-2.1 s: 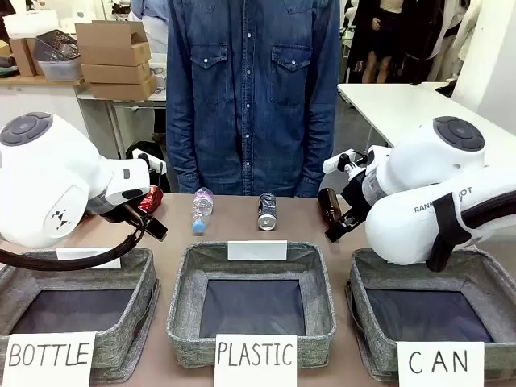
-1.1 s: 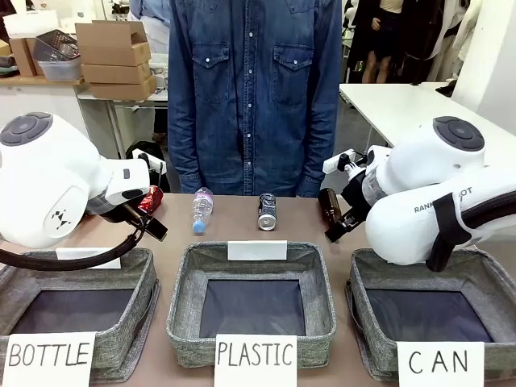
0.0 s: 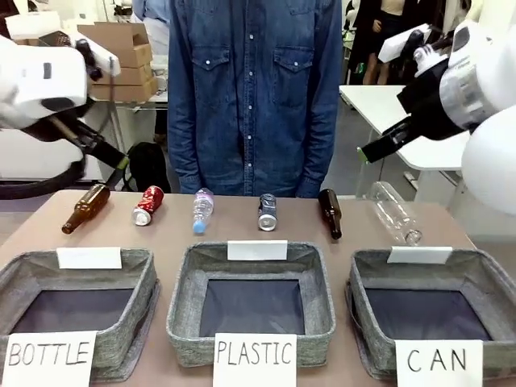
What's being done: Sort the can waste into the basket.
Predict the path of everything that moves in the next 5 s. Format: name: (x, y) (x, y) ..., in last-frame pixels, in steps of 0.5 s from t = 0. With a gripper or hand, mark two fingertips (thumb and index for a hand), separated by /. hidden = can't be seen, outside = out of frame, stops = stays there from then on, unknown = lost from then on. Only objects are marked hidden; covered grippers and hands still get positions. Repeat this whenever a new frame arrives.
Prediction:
brown glass bottle: (86, 207) (86, 207) (86, 207) (86, 207) (86, 207) (85, 208) (98, 190) (183, 98) (250, 55) (247, 210) (138, 277)
hand on the left: outside outside outside outside outside (108, 186)/(86, 193) (106, 191)/(88, 194) (179, 87)/(185, 87) (240, 37)/(260, 37) (253, 206)/(248, 221) (154, 270)/(130, 286)
robot's left gripper: (122, 166)/(88, 139) (134, 194)/(107, 170) (49, 172)/(68, 169) (26, 129)/(53, 150) (6, 130)/(38, 152) stops
robot's right gripper: (394, 134)/(360, 155) (388, 158)/(355, 175) (444, 181)/(426, 158) (495, 156)/(488, 117) (490, 163)/(483, 123) (481, 161)/(470, 123) (370, 135)/(338, 116) (353, 135)/(320, 122) (434, 144)/(408, 120) (439, 157)/(415, 131) (423, 153)/(396, 130)

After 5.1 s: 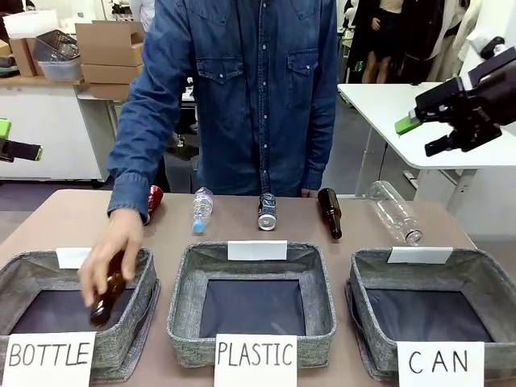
brown glass bottle: (111, 285) (102, 294) (94, 301) stops
small plastic bottle with blue cap: (202, 210) (202, 210) (202, 210) (202, 210) (202, 210) (202, 210) (202, 210) (202, 210) (202, 175) (209, 103) (234, 28)
hand on the left: (128, 277)/(102, 293) (167, 216)/(154, 229) (197, 171)/(195, 182) (192, 189)/(188, 201) (193, 197)/(188, 209) (199, 197)/(192, 210) (206, 196)/(195, 208) (214, 195)/(199, 206) (214, 159)/(197, 178) (219, 89)/(201, 112) (253, 23)/(230, 24)
hand on the right: (302, 199)/(306, 211) (301, 200)/(305, 212) (299, 201)/(303, 213) (289, 200)/(293, 212) (287, 199)/(291, 211) (290, 199)/(294, 211) (293, 200)/(297, 212) (296, 201)/(300, 213) outside outside outside
robot's right gripper: (425, 151)/(399, 128) (434, 152)/(408, 128) (431, 155)/(404, 131) (386, 150)/(353, 135) (315, 165)/(281, 162) (316, 172)/(281, 170) (283, 203)/(251, 203) (281, 213)/(250, 213) (283, 215)/(252, 215) (289, 210)/(258, 208) (287, 213)/(256, 209)

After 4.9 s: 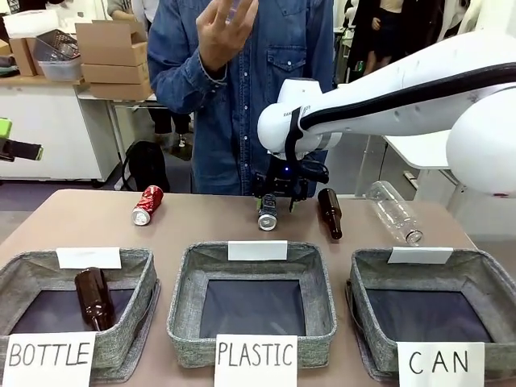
small plastic bottle with blue cap: (235, 6) (234, 117) (235, 218) (242, 286) (239, 301) stops
black can: (267, 211) (267, 211) (267, 211) (267, 211) (267, 211) (267, 211) (267, 211) (267, 211) (267, 211) (268, 210) (271, 200)
large clear plastic bottle: (395, 213) (395, 213) (395, 213) (395, 213) (395, 213) (395, 213) (395, 213) (395, 213) (395, 213) (395, 213) (397, 183)
hand on the left: (255, 2)/(231, 0) (244, 103)/(229, 120) (237, 194)/(227, 224) (242, 247)/(223, 265) (223, 195)/(217, 206) (192, 195)/(187, 208) outside outside outside outside outside
hand on the right: outside outside (298, 200)/(302, 212) (300, 199)/(304, 211) (293, 200)/(298, 212) (285, 198)/(289, 210) outside outside (314, 187)/(325, 196) (354, 195)/(383, 196) (372, 175)/(409, 183)
robot's right gripper: (288, 211)/(258, 208) (291, 211)/(262, 203) (318, 205)/(292, 189) (316, 199)/(294, 180) (331, 205)/(310, 184) (300, 200)/(274, 186) (276, 207)/(246, 202) (276, 217)/(246, 216) (273, 218)/(257, 218) (274, 217)/(260, 217) (269, 207)/(255, 207)

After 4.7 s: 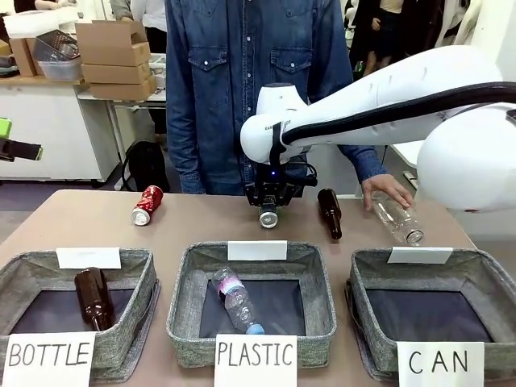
small plastic bottle with blue cap: (238, 301) (238, 301) (238, 301) (238, 301) (233, 300) (225, 299) (218, 297) (213, 297) stops
black can: (268, 209) (272, 194) (305, 208) (333, 226) (358, 248) (392, 278) (426, 308) (445, 328) (443, 332) (441, 336) (441, 337)
large clear plastic bottle: (395, 213) (398, 164) (329, 77) (268, 38) (259, 90) (258, 171) (258, 252) (258, 301) stops
hand on the right: (368, 209)/(406, 206) (374, 152)/(411, 167) (327, 78)/(323, 93) (281, 50)/(250, 60) (272, 71)/(247, 80) (273, 99)/(256, 106) (274, 127)/(265, 131) (277, 152)/(274, 156) (282, 174)/(283, 181) (288, 196)/(292, 206) (295, 198)/(300, 210)
robot's right gripper: (274, 215)/(260, 215) (272, 197)/(257, 198) (301, 214)/(291, 217) (353, 236)/(341, 239) (361, 221)/(349, 222) (495, 221)/(478, 214) (510, 239)/(481, 226) (514, 238)/(477, 221) (492, 195)/(470, 161) (492, 161)/(495, 112) (491, 169)/(486, 124)

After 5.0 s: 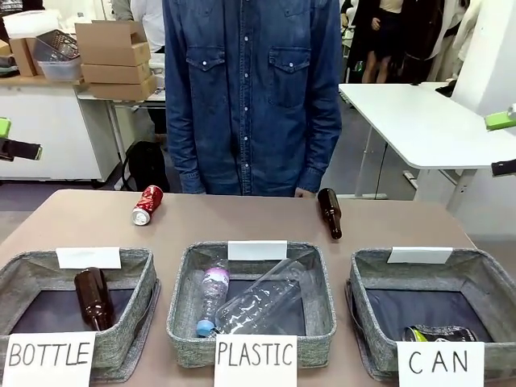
brown glass bottle: (330, 212) (330, 212) (321, 210) (285, 134) (249, 57) (215, 40) (179, 58) (129, 154) (79, 250) (49, 308) (49, 308)
hand on the left: outside outside outside outside (226, 41)/(231, 74) (213, 37)/(208, 62) (200, 41)/(187, 58) (202, 86)/(196, 101) (204, 131)/(205, 144) (199, 177)/(199, 189) (188, 196)/(183, 209)
hand on the right: (295, 198)/(300, 210) (325, 179)/(341, 190) (308, 204)/(331, 212) (281, 133)/(284, 141) (254, 61)/(236, 71) (272, 122)/(264, 133) (296, 198)/(301, 210) outside outside outside (284, 199)/(288, 211)
robot's left gripper: (8, 130)/(39, 151) (8, 130)/(39, 151) (8, 130)/(39, 151) (81, 142)/(77, 151) (84, 128)/(82, 143) outside outside outside outside outside (88, 147)/(64, 133)

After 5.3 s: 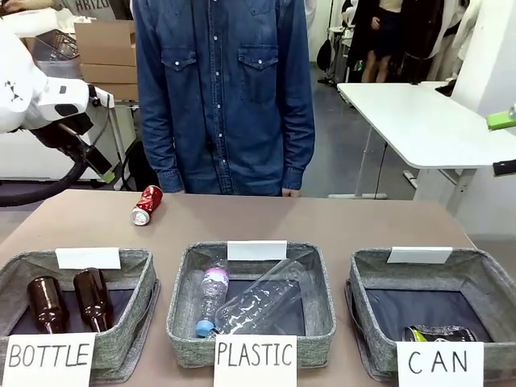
red can: (148, 206) (148, 206) (148, 206) (148, 206) (148, 206) (148, 206) (150, 206) (140, 203) (107, 207) (61, 225) (76, 217)
hand on the left: (185, 196)/(180, 209) (193, 196)/(188, 209) (202, 197)/(197, 210) outside outside outside outside outside outside outside outside
robot's left gripper: (108, 179)/(84, 163) (107, 174)/(81, 159) (143, 192)/(114, 186) (156, 207)/(128, 201) (156, 216)/(129, 210) (156, 217)/(137, 213) (152, 215)/(141, 213) (149, 217)/(138, 214) (98, 203)/(93, 194) (50, 240)/(58, 225) (65, 234)/(69, 219)

